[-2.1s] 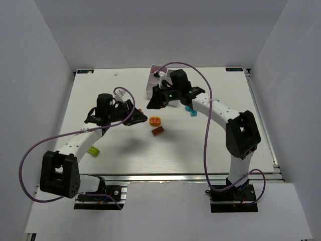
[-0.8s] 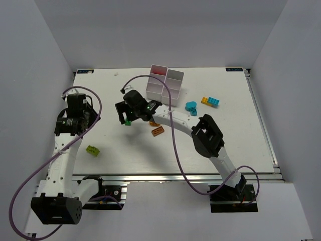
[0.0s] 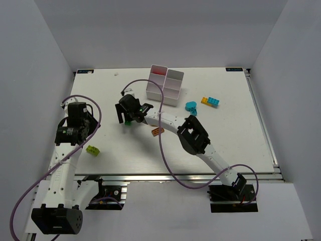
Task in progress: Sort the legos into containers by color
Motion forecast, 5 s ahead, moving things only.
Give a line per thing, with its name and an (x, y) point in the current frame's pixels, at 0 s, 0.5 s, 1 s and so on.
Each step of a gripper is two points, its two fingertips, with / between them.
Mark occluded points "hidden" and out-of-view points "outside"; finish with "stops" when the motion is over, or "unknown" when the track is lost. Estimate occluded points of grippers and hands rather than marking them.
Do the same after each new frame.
dark green square brick: (128, 121) hidden hidden hidden (178, 69) (177, 71) (176, 73) hidden hidden hidden hidden
robot's left gripper: (91, 128)/(96, 124) (91, 127)/(96, 123) (90, 128)/(96, 123) (96, 125)/(101, 120) (112, 118)/(116, 114) (115, 116)/(118, 112) stops
robot's right gripper: (121, 119)/(134, 115) (122, 123)/(132, 120) (128, 122)/(133, 120) (131, 116)/(135, 113) (169, 76)/(172, 70) (180, 76)/(183, 70) (179, 78)/(181, 73) (177, 78)/(180, 72) (177, 81)/(181, 72) stops

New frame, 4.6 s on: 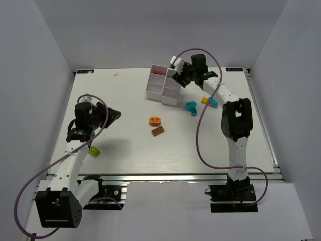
robot's left gripper: (117, 116)/(120, 113) (117, 116)/(120, 113) (117, 116)/(121, 112) (121, 116)/(124, 113) (129, 108)/(133, 105) (151, 90)/(153, 87) (157, 75)/(158, 70) (158, 78)/(158, 73) (159, 78)/(160, 73) (161, 82)/(162, 76) (161, 77)/(161, 77)
robot's right gripper: (177, 81)/(181, 73) (177, 81)/(181, 73) (177, 82)/(181, 74) (180, 81)/(184, 71) (178, 86)/(186, 73) (186, 84)/(188, 82) (191, 88)/(192, 87) (192, 88)/(193, 87) (193, 89)/(194, 87) (193, 89)/(194, 88) (189, 96)/(195, 86)

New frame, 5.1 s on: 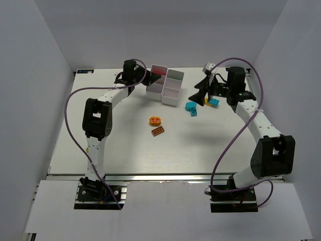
robot's left gripper: (160, 76)/(160, 76) (121, 96)/(129, 90) (109, 127)/(119, 120) (106, 132)/(119, 123) stops
robot's right gripper: (188, 98)/(194, 87) (169, 141)/(163, 126) (159, 140)/(152, 130) (158, 137)/(153, 126) stops

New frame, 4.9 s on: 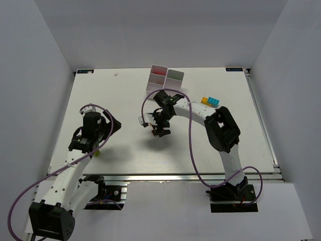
brown rectangular brick: (158, 131) (158, 131) (158, 131) (162, 137) (155, 123) (158, 94) (160, 73) (157, 73) (156, 75) hidden hidden
robot's right gripper: (159, 137)/(154, 126) (161, 138)/(155, 127) (159, 137)/(155, 129) (162, 139)/(160, 135) (154, 124)/(154, 119) (157, 93)/(158, 87) (158, 77)/(160, 72) (156, 78)/(158, 73) (155, 79)/(157, 75) (153, 80)/(158, 72) (154, 97)/(155, 82)

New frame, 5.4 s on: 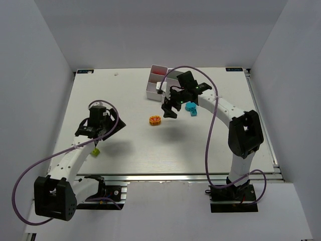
round yellow-orange patterned brick: (155, 120) (155, 120) (155, 120) (155, 120) (155, 120) (155, 120) (158, 114) (171, 80) (172, 83) (173, 86) (174, 87)
robot's right gripper: (163, 116)/(165, 103) (167, 123)/(164, 110) (166, 128)/(164, 116) (155, 125)/(155, 113) (153, 125)/(151, 114) (154, 125)/(152, 119) (155, 113)/(156, 106) (167, 80)/(172, 74) (166, 80)/(171, 75) (166, 80)/(173, 72) (172, 79)/(175, 75)

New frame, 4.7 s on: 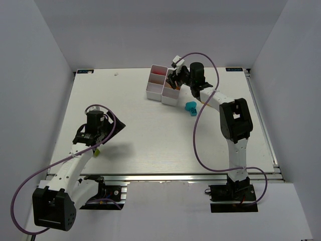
yellow rectangular brick: (207, 102) (207, 102) (207, 102) (207, 102) (206, 103) (203, 105) (186, 106) (170, 117) (166, 118) (165, 119) (163, 106)
blue rectangular brick: hidden hidden (213, 102) (213, 102) hidden (209, 105) (194, 106) (177, 117) (174, 117) (172, 117) (182, 117)
robot's left gripper: (112, 135)/(124, 125) (113, 134)/(124, 125) (118, 131)/(129, 122) (119, 129)/(129, 120) (119, 129)/(129, 120) (127, 126)/(135, 118) (147, 120)/(154, 114) (156, 119)/(163, 114) (161, 118)/(165, 114) (163, 118)/(165, 116) (163, 96)/(166, 94)
robot's right gripper: (166, 80)/(173, 72) (181, 78)/(185, 73) (207, 96)/(213, 85) (209, 107)/(214, 97) (210, 106)/(213, 101) (208, 109)/(210, 105) (186, 114)/(186, 109) (174, 121)/(174, 116) (172, 121)/(172, 116) (171, 121)/(171, 115) (187, 114)/(189, 109)

